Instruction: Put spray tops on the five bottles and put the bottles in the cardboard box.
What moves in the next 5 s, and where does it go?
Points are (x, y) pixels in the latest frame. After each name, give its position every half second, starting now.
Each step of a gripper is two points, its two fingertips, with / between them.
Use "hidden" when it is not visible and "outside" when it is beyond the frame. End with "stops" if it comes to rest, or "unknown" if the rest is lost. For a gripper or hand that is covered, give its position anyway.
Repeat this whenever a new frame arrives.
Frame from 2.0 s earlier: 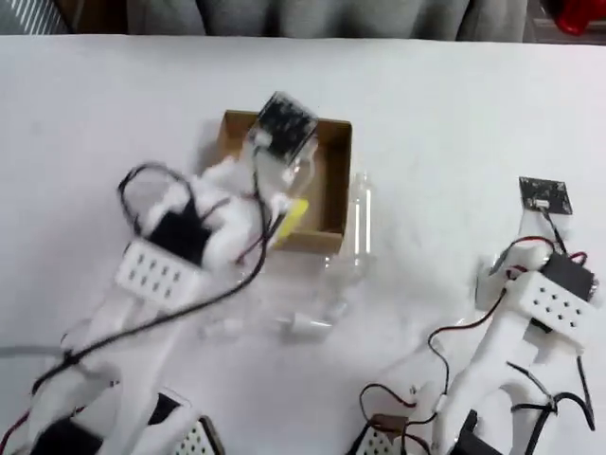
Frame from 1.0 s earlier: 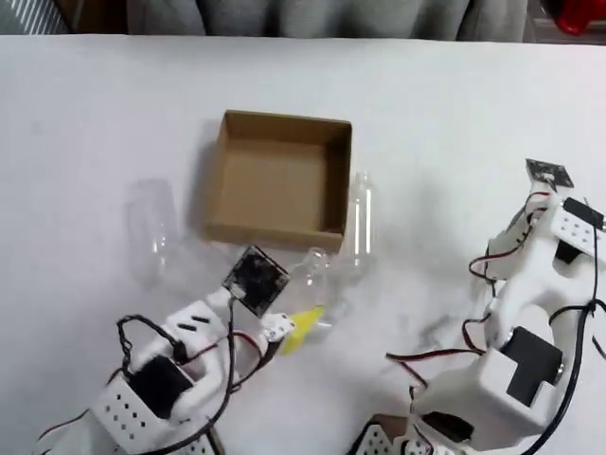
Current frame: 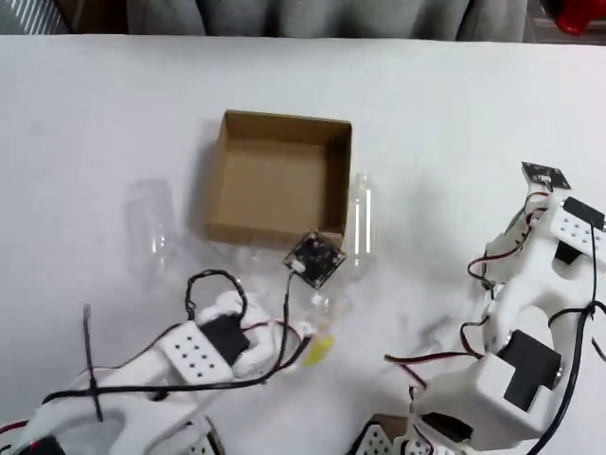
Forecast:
clear plastic bottle: (322, 316) (351, 390) (352, 389) (351, 387) (342, 381) (329, 363) (323, 351) (305, 352) (298, 355) (303, 343) (312, 322)
left gripper: (308, 296)/(332, 339) (317, 308)/(341, 371) (344, 325)/(361, 384) (364, 341)/(378, 395) (364, 349)/(385, 394) (357, 337)/(375, 365) (348, 320)/(371, 345) (332, 313)/(355, 355) (321, 318)/(337, 371) (318, 313)/(333, 362) (320, 301)/(338, 341)

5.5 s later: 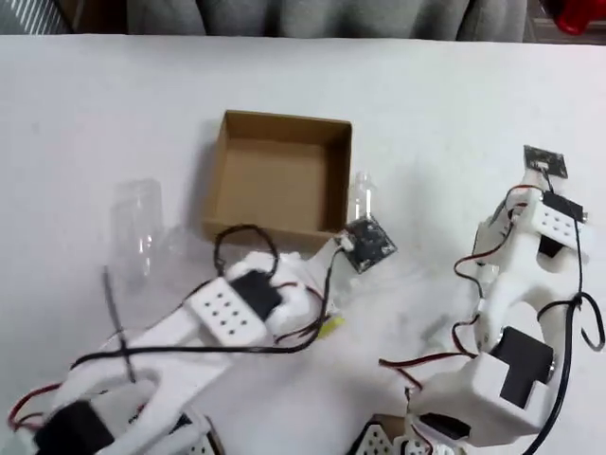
clear plastic bottle: (320, 301) (324, 280) (317, 268) (290, 244) (265, 232) (257, 232) (255, 232) (245, 224) (235, 216) stops
white spray top: hidden hidden hidden hidden (339, 82) (271, 57) (244, 76) (240, 81) (238, 81) (228, 78) (224, 82)
left gripper: (322, 289)/(343, 320) (317, 269)/(338, 304) (306, 256)/(336, 284) (273, 224)/(320, 246) (247, 204)/(303, 225) (241, 201)/(297, 225) (240, 200)/(293, 227) (225, 198)/(281, 219) (211, 196)/(269, 211) stops
right gripper: (479, 265)/(495, 270) (472, 262)/(488, 267) (469, 237)/(488, 239) (423, 162)/(451, 158) (317, 78)/(355, 69) (245, 47)/(284, 34) (217, 64)/(261, 50) (212, 68)/(256, 53) (210, 69)/(253, 54) (201, 66)/(242, 52) (198, 71)/(237, 58)

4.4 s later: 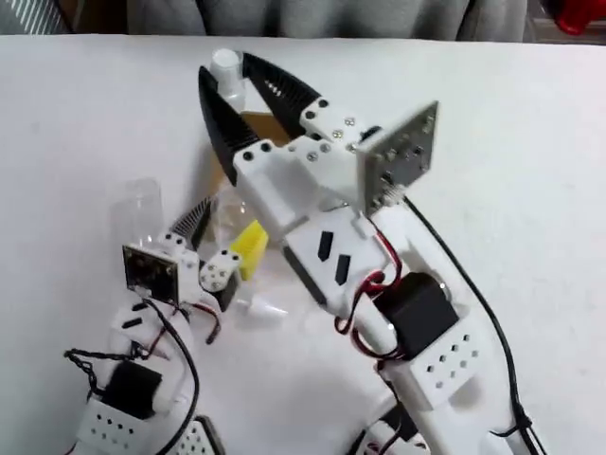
clear plastic bottle: (235, 216) (235, 216) (235, 216) (235, 216) (235, 216) (235, 216) (235, 216) (235, 216) (234, 217) (230, 217) (223, 205)
white spray top: (228, 79) (226, 77) (216, 105) (210, 132) (219, 147) (228, 158) (227, 162) (225, 165) (224, 166) (220, 165) (208, 149)
left gripper: (211, 196)/(269, 211) (211, 196)/(269, 211) (211, 196)/(269, 211) (211, 196)/(269, 211) (211, 196)/(269, 211) (211, 196)/(269, 211) (212, 197)/(270, 210) (213, 198)/(270, 211) (210, 197)/(269, 209) (205, 194)/(265, 200) (196, 181)/(254, 183)
right gripper: (202, 66)/(242, 52) (200, 64)/(241, 52) (192, 96)/(225, 82) (189, 131)/(217, 116) (198, 145)/(230, 130) (215, 129)/(244, 119) (225, 109)/(241, 104) (218, 127)/(232, 119) (232, 134)/(247, 126) (287, 167)/(302, 160) (277, 197)/(288, 193)

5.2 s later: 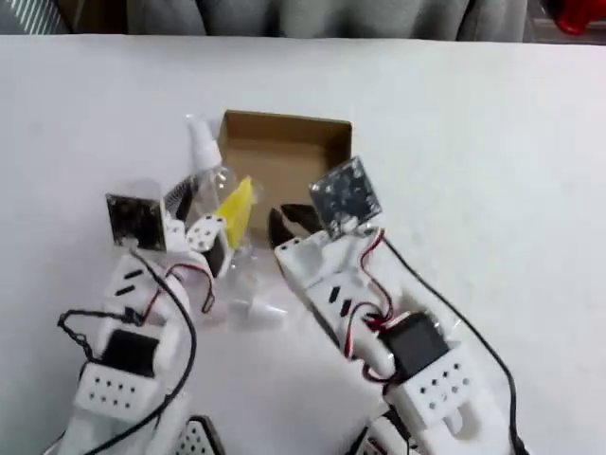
clear plastic bottle: (220, 201) (210, 185) (210, 185) (213, 198) (215, 205) (210, 186) (210, 166) (228, 139) (246, 112) stops
white spray top: (203, 142) (194, 126) (192, 126) (191, 149) (190, 163) (190, 137) (194, 111) (214, 87) (235, 63) stops
left gripper: (192, 176)/(250, 176) (187, 160)/(238, 159) (185, 160)/(238, 158) (184, 174)/(244, 173) (183, 181)/(248, 180) (182, 160)/(242, 160) (185, 138)/(240, 139) (205, 115)/(254, 115) (225, 92)/(269, 91) stops
right gripper: (273, 209)/(282, 206) (220, 261)/(227, 256) (210, 260)/(218, 254) (210, 260)/(218, 254) (221, 254)/(229, 248) (275, 224)/(283, 220) (319, 199)/(327, 196) (326, 191)/(334, 188) (332, 184)/(341, 180) stops

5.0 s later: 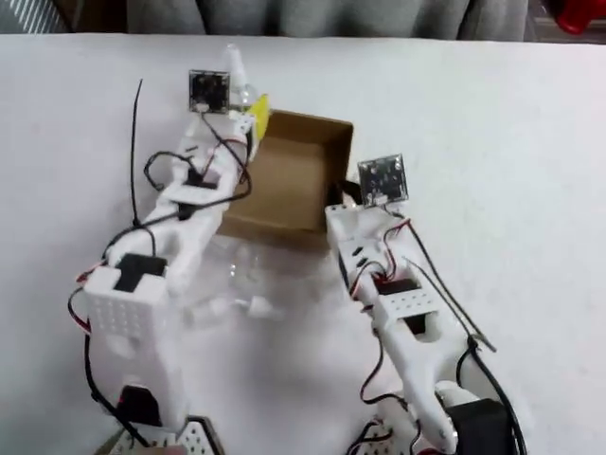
white spray top: (236, 65) (237, 64) (238, 63) (243, 67) (248, 73) (247, 74) (246, 74) (246, 74) (246, 74) (239, 77) (235, 77)
cardboard box: (279, 177) (278, 175) (277, 173) (277, 173) (277, 173) (277, 173) (277, 173) (277, 173) (277, 173) (270, 173) (267, 173)
left gripper: (226, 95)/(267, 94) (227, 92)/(268, 90) (228, 89)/(270, 86) (228, 94)/(276, 95) (228, 101)/(283, 108) (228, 103)/(287, 112) (223, 111)/(286, 121) (219, 123)/(280, 142) (213, 156)/(271, 192) (202, 170)/(237, 194) (187, 174)/(214, 188)

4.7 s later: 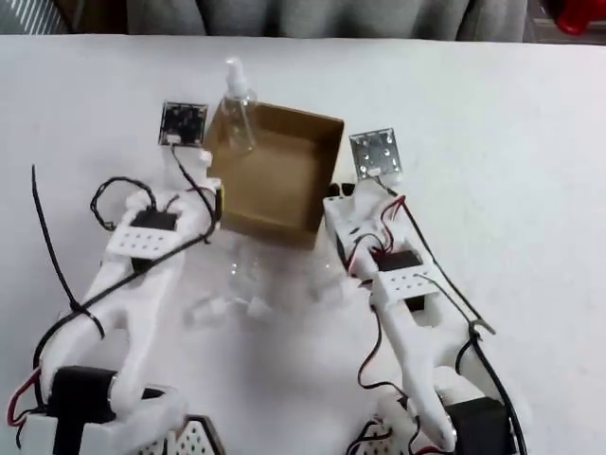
clear plastic bottle: (241, 121) (241, 121) (241, 121) (241, 121) (241, 121) (231, 130) (229, 141) stops
white spray top: (236, 78) (234, 77) (233, 77) (233, 77) (233, 77) (222, 87) (221, 99) stops
cardboard box: (267, 173) (267, 173) (267, 173) (267, 173) (267, 173) (265, 177) (264, 188) stops
left gripper: (197, 175)/(223, 194) (180, 172)/(208, 184) (174, 169)/(201, 176) (185, 166)/(207, 173) (193, 175)/(215, 184) (199, 190)/(219, 199) (202, 199)/(221, 209) (201, 194)/(225, 203) (184, 186)/(209, 194) (164, 178)/(188, 185) (144, 171)/(168, 175)

